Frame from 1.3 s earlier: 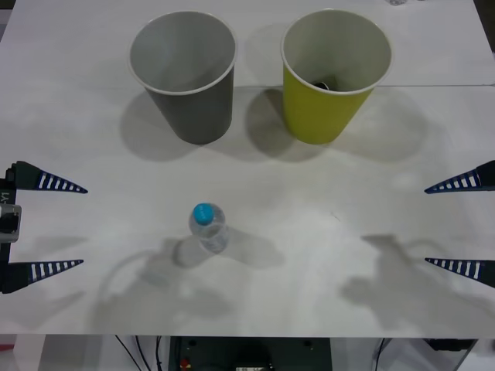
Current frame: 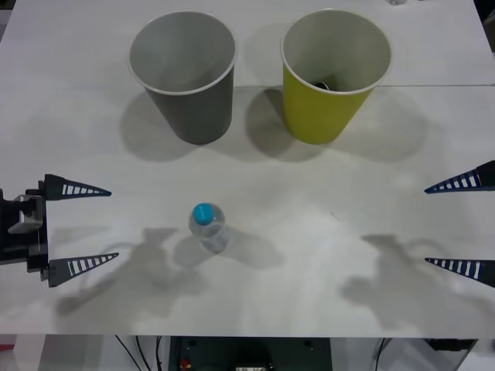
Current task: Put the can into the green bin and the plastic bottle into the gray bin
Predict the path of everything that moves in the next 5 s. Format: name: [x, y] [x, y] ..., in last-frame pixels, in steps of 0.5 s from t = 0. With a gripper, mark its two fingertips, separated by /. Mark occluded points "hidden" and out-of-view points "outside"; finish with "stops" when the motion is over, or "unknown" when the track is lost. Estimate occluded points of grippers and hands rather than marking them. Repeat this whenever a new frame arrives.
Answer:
clear plastic bottle with blue cap: [209, 228] [209, 228] [209, 228] [209, 228] [209, 228] [209, 227] [212, 219] [208, 214] [185, 205] [153, 187] [126, 165]
robot's left gripper: [115, 253]/[108, 198] [141, 252]/[131, 200] [167, 251]/[155, 201] [187, 255]/[176, 205] [209, 251]/[196, 201] [227, 240]/[213, 192] [234, 224]/[227, 202] [229, 215]/[227, 209] [207, 209]/[204, 204] [168, 194]/[166, 190] [142, 176]/[138, 171]

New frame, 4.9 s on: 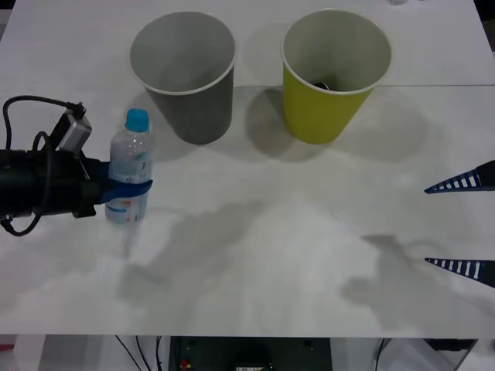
clear plastic bottle with blue cap: [130, 170] [115, 151] [106, 107] [117, 57] [141, 19] [170, 11] [194, 45] [195, 63] [188, 73] [185, 77] [185, 77]
robot's left gripper: [147, 179]/[143, 175] [133, 162]/[129, 157] [118, 122]/[114, 117] [131, 67]/[127, 62] [151, 20]/[146, 18] [186, 11]/[181, 9] [200, 17]/[175, 3] [171, 36]/[136, 12] [120, 75]/[92, 43] [80, 151]/[61, 101] [58, 212]/[49, 152]

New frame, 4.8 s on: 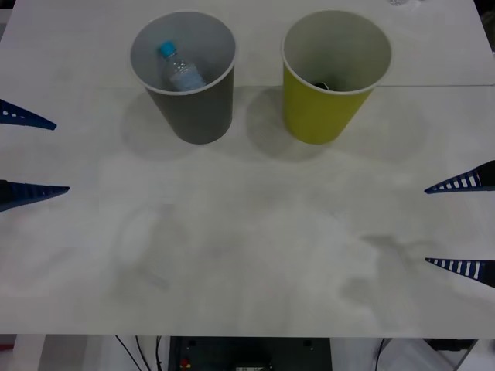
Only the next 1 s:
robot's left gripper: [61, 191]/[50, 134] [55, 240]/[53, 178] [53, 269]/[58, 204]

